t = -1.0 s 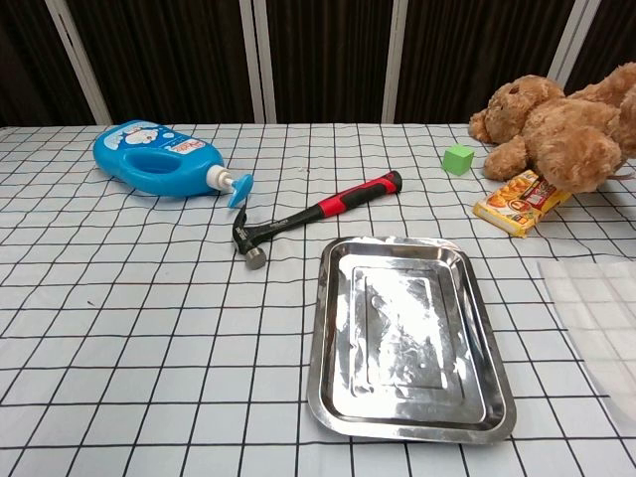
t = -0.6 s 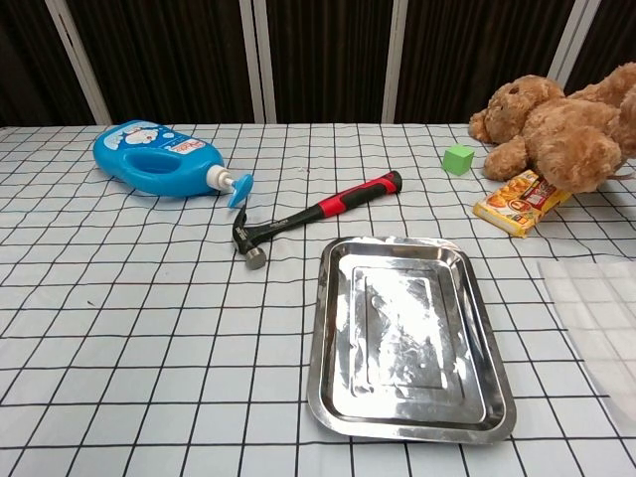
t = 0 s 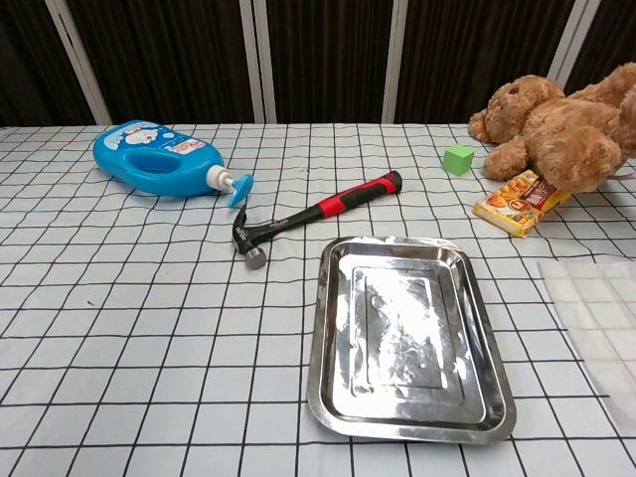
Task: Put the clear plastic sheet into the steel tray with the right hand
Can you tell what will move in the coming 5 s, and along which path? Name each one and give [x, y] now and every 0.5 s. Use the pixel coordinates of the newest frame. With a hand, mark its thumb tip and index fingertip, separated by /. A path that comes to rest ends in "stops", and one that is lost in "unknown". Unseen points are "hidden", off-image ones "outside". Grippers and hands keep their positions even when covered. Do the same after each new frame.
translucent plastic sheet: [614, 331] [614, 331] [614, 331] [613, 330] [610, 325] [608, 312] [558, 268] [478, 249] [437, 293] [391, 324] [378, 323]
right robot hand: outside outside outside outside outside outside outside [509, 223]/[507, 211] [482, 319]/[479, 307] [435, 366]/[429, 353] [428, 357]/[421, 344]

